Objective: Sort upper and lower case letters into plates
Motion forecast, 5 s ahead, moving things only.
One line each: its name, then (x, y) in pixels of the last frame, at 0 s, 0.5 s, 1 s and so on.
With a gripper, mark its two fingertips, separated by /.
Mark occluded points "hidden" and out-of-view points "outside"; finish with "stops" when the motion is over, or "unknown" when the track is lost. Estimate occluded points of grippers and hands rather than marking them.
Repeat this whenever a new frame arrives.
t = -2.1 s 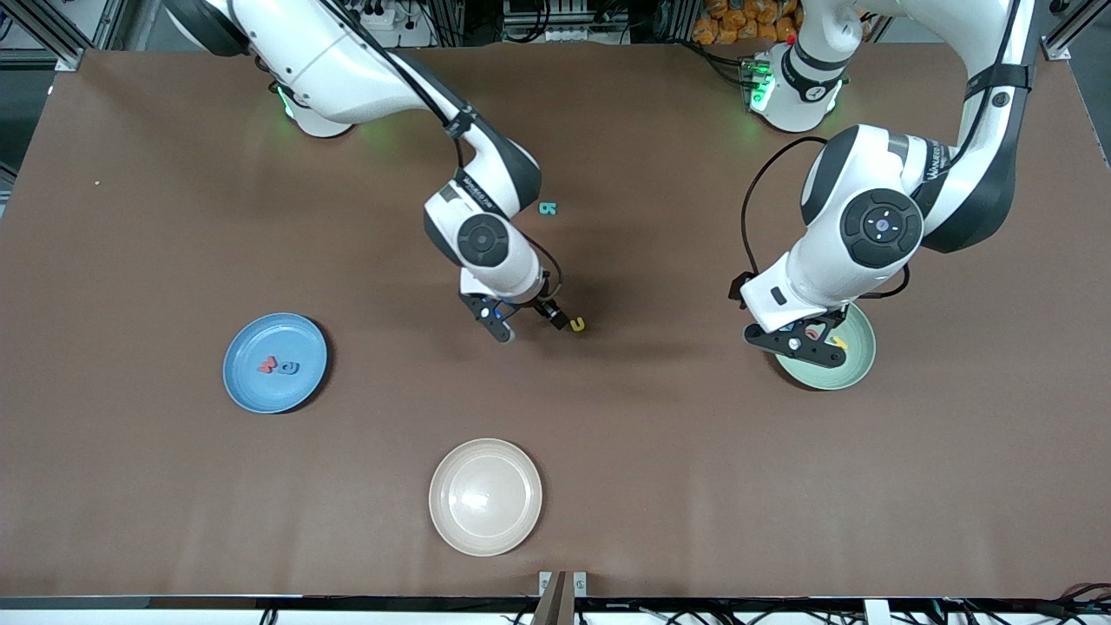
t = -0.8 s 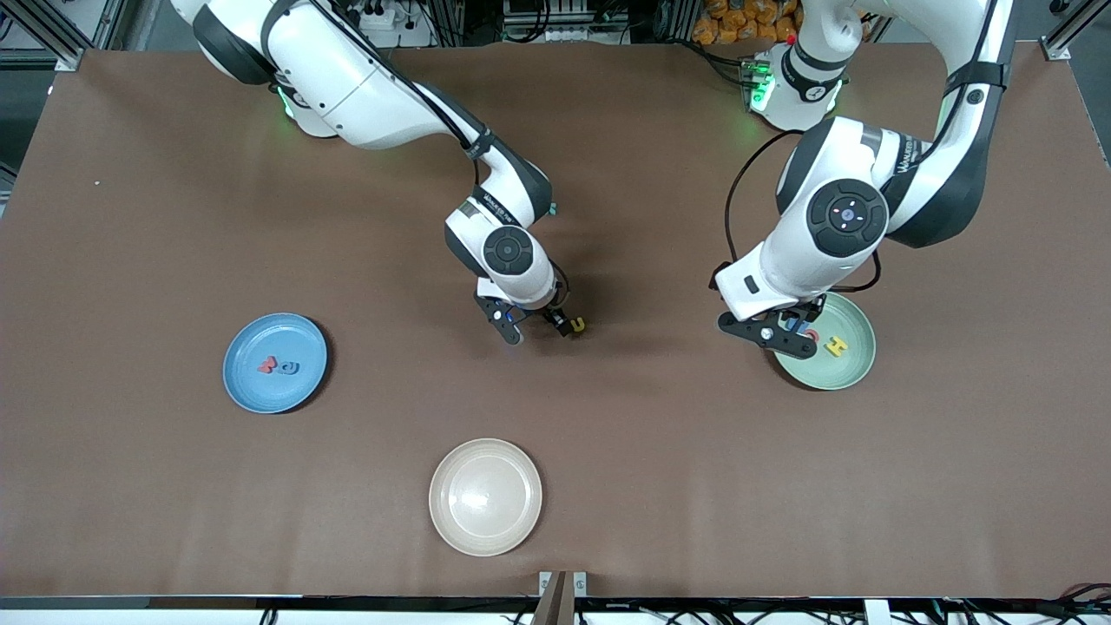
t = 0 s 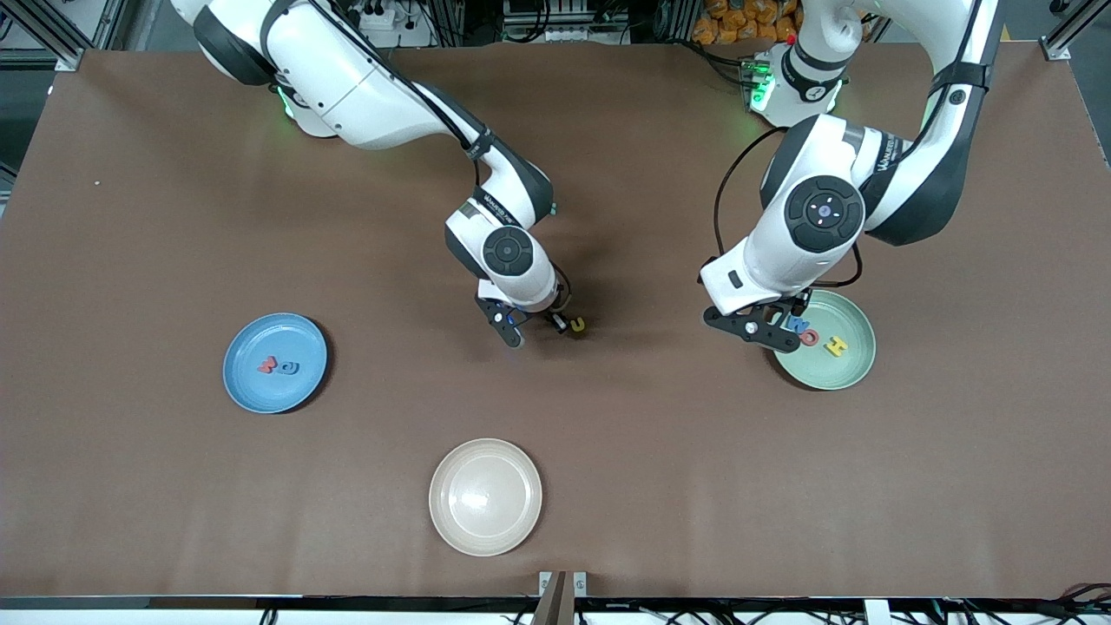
small blue letter: hidden hidden hidden hidden (351, 339) (264, 352) (257, 359) hidden hidden hidden (281, 366)
robot's left gripper: (715, 291)/(770, 308) (707, 288)/(762, 304) (672, 272)/(725, 286) (614, 249)/(664, 263) (555, 215)/(598, 233) (529, 197)/(566, 218) (542, 196)/(563, 228) (539, 186)/(550, 222) (543, 186)/(548, 222) (547, 190)/(549, 222) (546, 205)/(546, 216)
robot's right gripper: (544, 305)/(558, 323) (546, 308)/(557, 321) (535, 311)/(546, 326) (476, 317)/(489, 333) (342, 331)/(358, 345) (255, 351)/(269, 364) (252, 353)/(270, 369) (264, 348)/(298, 379) (322, 354)/(359, 383) (369, 363)/(404, 394) (419, 364)/(453, 395)

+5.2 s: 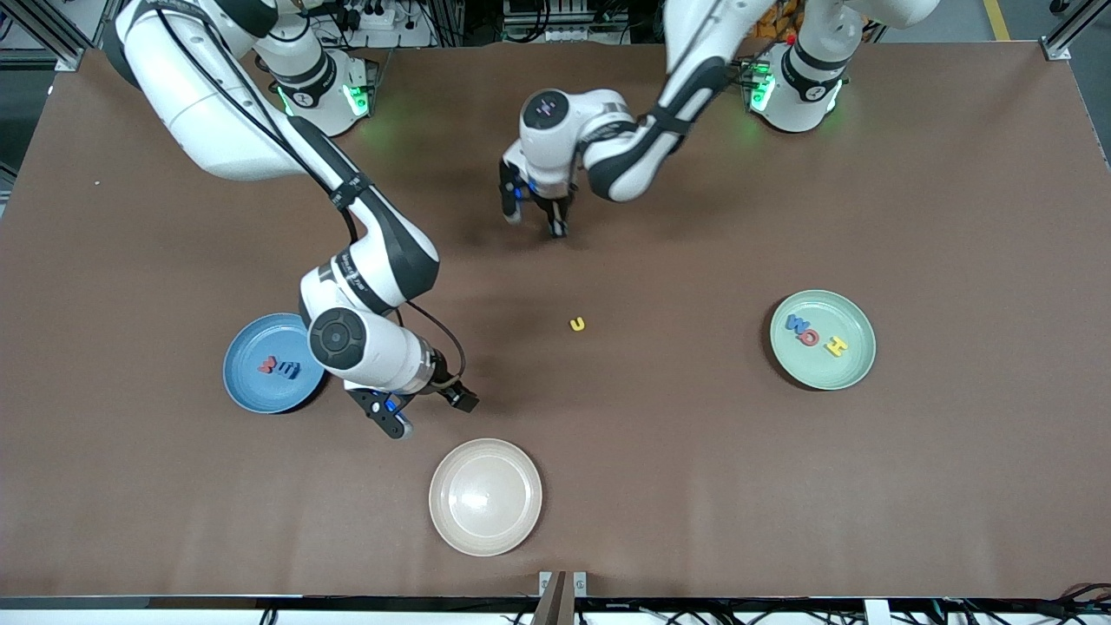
yellow letter u: (576, 323) (576, 323) (576, 323) (576, 323) (576, 323) hidden hidden hidden hidden hidden (372, 362)
robot's left gripper: (556, 224)/(558, 235) (649, 287)/(659, 298) (757, 327)/(771, 335) (819, 333)/(833, 339) (853, 353)/(902, 378) (903, 315)/(971, 340) (914, 258)/(989, 269) (909, 246)/(982, 249) (923, 227)/(997, 225) (944, 215)/(1019, 211) (951, 211)/(1027, 207)
robot's right gripper: (436, 366)/(470, 398) (451, 367)/(484, 399) (515, 338)/(541, 375) (550, 312)/(570, 351) (562, 310)/(580, 349) (569, 306)/(586, 343) (574, 314)/(586, 341) (578, 322)/(585, 336) (575, 327)/(580, 338) (525, 336)/(531, 349) (366, 357)/(375, 369)

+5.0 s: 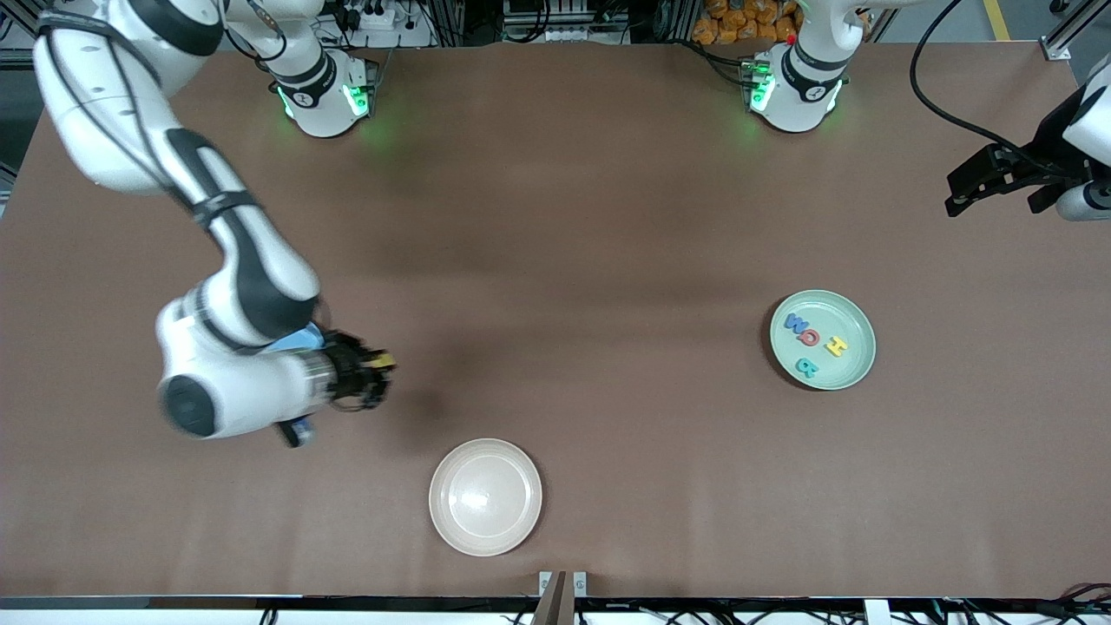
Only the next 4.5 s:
yellow letter u: (380, 361) (277, 375) (270, 380) (276, 383) stops
robot's right gripper: (377, 355)/(386, 367) (273, 370)/(283, 380) (244, 364)/(260, 380) (214, 363)/(253, 394) (125, 348)/(179, 371) (98, 297)/(161, 317) (81, 255)/(149, 267) (108, 254)/(175, 264) (112, 253)/(179, 262) (115, 248)/(183, 257)

